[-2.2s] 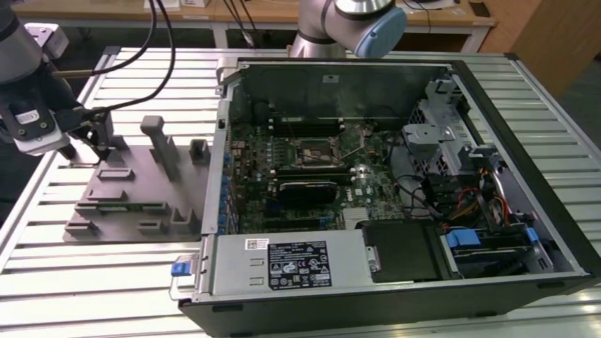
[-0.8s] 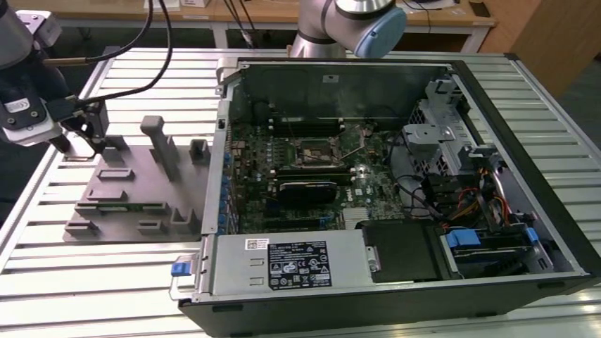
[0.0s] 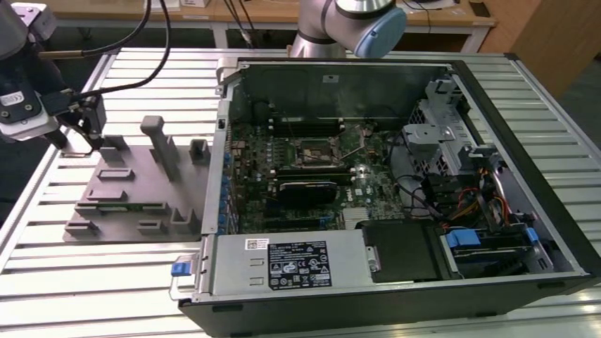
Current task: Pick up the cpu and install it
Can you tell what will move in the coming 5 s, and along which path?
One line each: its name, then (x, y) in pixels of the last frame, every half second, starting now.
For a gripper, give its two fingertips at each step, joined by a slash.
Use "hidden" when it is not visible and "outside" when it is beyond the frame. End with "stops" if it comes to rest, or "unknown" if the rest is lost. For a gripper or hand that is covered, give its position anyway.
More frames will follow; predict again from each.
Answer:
silver square CPU: (75, 144) (74, 141) (72, 139) (70, 137) (69, 135) (67, 132) (64, 128) (61, 124) (57, 120) (54, 116) (50, 111)
gripper: (101, 150)/(72, 149) (100, 147)/(69, 147) (98, 145)/(68, 144) (97, 143)/(66, 143) (95, 141)/(64, 140) (93, 138)/(62, 138) (91, 135)/(59, 134) (88, 131)/(56, 130) (85, 127)/(53, 126) (82, 123)/(49, 122) (80, 118)/(46, 117)

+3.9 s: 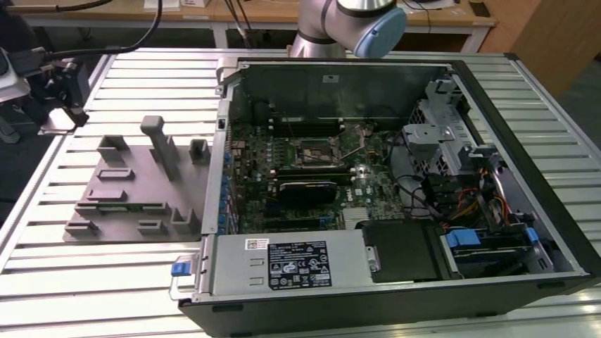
silver square CPU: (58, 121) (55, 117) (51, 112) (47, 108) (44, 103) (41, 99) (37, 95) (34, 91) (31, 86) (27, 81) (22, 75)
gripper: (86, 128)/(54, 127) (83, 123)/(50, 123) (80, 119)/(47, 118) (77, 115)/(43, 114) (74, 110)/(40, 109) (72, 106)/(37, 105) (69, 102)/(34, 101) (67, 98)/(31, 97) (64, 94)/(27, 93) (60, 89)/(24, 88) (57, 84)/(20, 83)

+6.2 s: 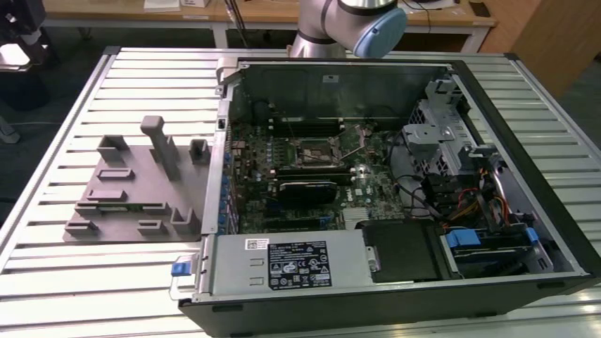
silver square CPU: (10, 57) (6, 49) (2, 39) (0, 31) hidden hidden hidden hidden hidden hidden (2, 1)
gripper: (46, 67)/(6, 66) (40, 60)/outside (35, 51)/outside (30, 44)/outside (25, 36)/outside (19, 27)/outside (14, 20)/outside (12, 15)/outside (19, 15)/outside (29, 15)/outside (37, 15)/outside

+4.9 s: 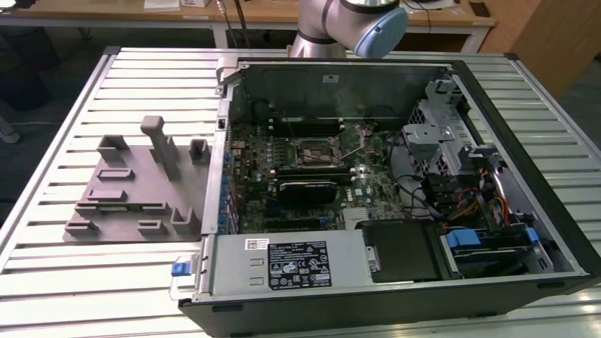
silver square CPU: (1, 1) (6, 1) (11, 1) (18, 1) (26, 1) (35, 2) (44, 2) (52, 2) (60, 3) (72, 3) (87, 4)
gripper: (35, 15)/outside (43, 15)/outside (52, 15)/(7, 13) (60, 15)/(15, 13) (69, 15)/(24, 13) (76, 16)/(31, 13) (83, 16)/(38, 13) (88, 16)/(44, 13) (93, 16)/(49, 13) (103, 16)/(59, 14) (118, 16)/(75, 14)

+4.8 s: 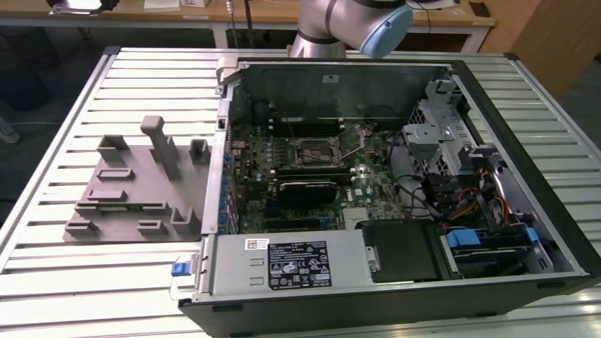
silver square CPU: (80, 4) (97, 6) (116, 10) (137, 18) (157, 26) (177, 34) (194, 39) (210, 44) (224, 48) (237, 53) (248, 57)
gripper: (112, 16)/(68, 14) (129, 18)/(85, 15) (147, 25)/(105, 22) (166, 33)/(125, 30) (186, 40)/(145, 37) (205, 47)/(166, 44) (221, 52)/(182, 49) (235, 56)/(198, 53) (249, 60)/(212, 57) (259, 65)/(223, 62) (269, 69)/(234, 66)

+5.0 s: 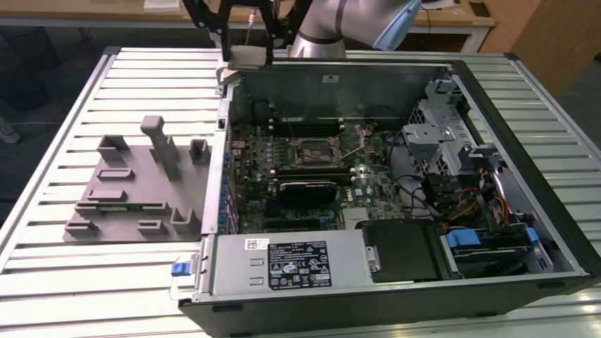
silver square CPU: (248, 57) (258, 60) (269, 63) (280, 66) (290, 69) (301, 72) (310, 77) (314, 83) (313, 89) (313, 94) (313, 97)
gripper: (269, 69)/(234, 66) (279, 72)/(244, 69) (289, 74)/(255, 71) (299, 77)/(266, 74) (309, 80)/(276, 77) (318, 83)/(285, 81) (326, 87)/(294, 85) (329, 93)/(297, 90) (329, 98)/(298, 95) (328, 102)/(298, 100) (328, 105)/(298, 102)

